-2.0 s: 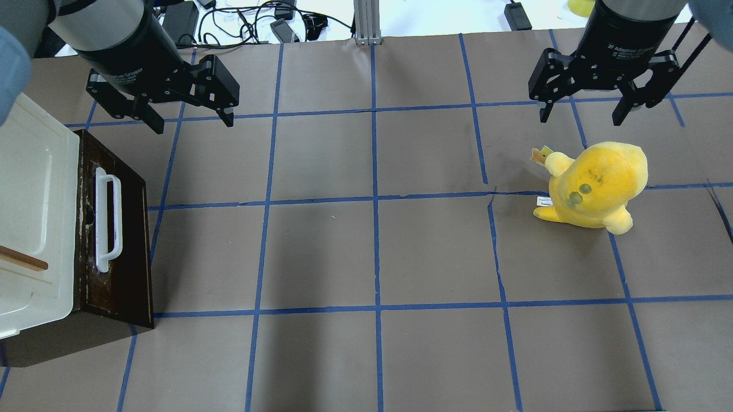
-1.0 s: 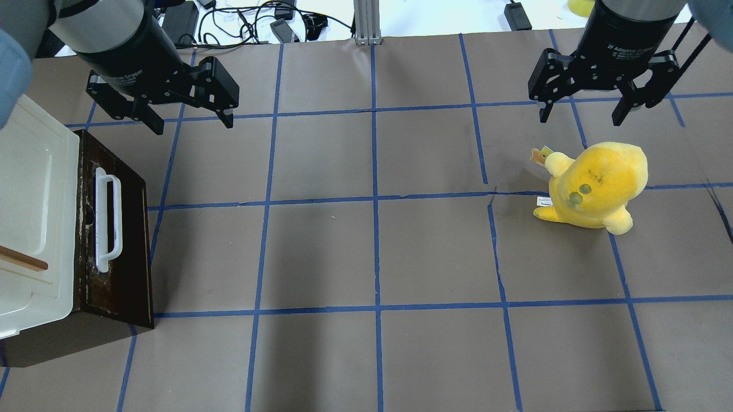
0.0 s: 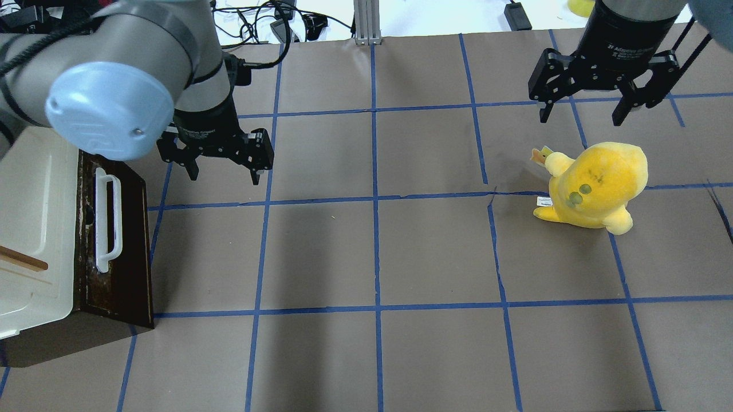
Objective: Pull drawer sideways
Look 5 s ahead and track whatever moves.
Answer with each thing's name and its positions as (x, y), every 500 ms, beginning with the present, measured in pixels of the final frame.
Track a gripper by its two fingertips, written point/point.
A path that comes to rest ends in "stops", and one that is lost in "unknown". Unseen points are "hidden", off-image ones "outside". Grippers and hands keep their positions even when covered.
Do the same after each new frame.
dark wooden drawer with white handle: (71, 227) (71, 227) (71, 227) (71, 227) (71, 227) (71, 227) (72, 226) (78, 226) (87, 225) (95, 224) (103, 223)
robot's left gripper: (199, 182)/(254, 187) (167, 194)/(214, 214) (142, 190)/(180, 218) (108, 181)/(143, 213) (98, 188)/(128, 216) (96, 198)/(124, 219) (101, 205)/(115, 215) (111, 205)/(121, 213) (123, 200)/(133, 208) (131, 196)/(140, 205) (138, 194)/(147, 203)

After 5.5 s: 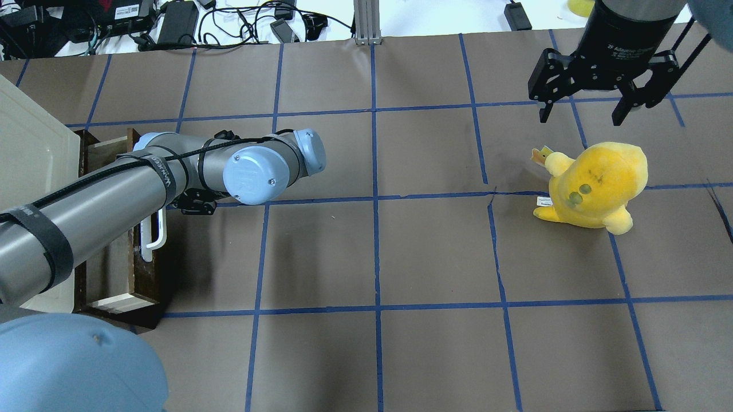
dark wooden drawer with white handle: (110, 222) (115, 222) (114, 220) (112, 219) (118, 220) (124, 221) stops
robot's left gripper: (146, 194)/(154, 202) (153, 193)/(162, 202) (152, 187)/(161, 196) (146, 187)/(155, 196) (157, 187)/(166, 196) (161, 189)/(169, 198) (164, 179)/(182, 202) (201, 171)/(237, 194) (204, 164)/(251, 174) (188, 147)/(247, 147) (176, 128)/(236, 112)

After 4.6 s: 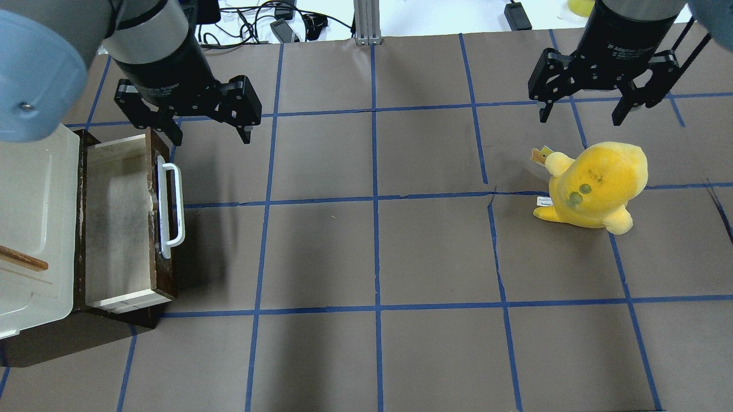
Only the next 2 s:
robot's left gripper: (184, 142)/(245, 140) (170, 127)/(231, 111) (159, 129)/(221, 112) (162, 136)/(224, 120) (160, 144)/(223, 130)

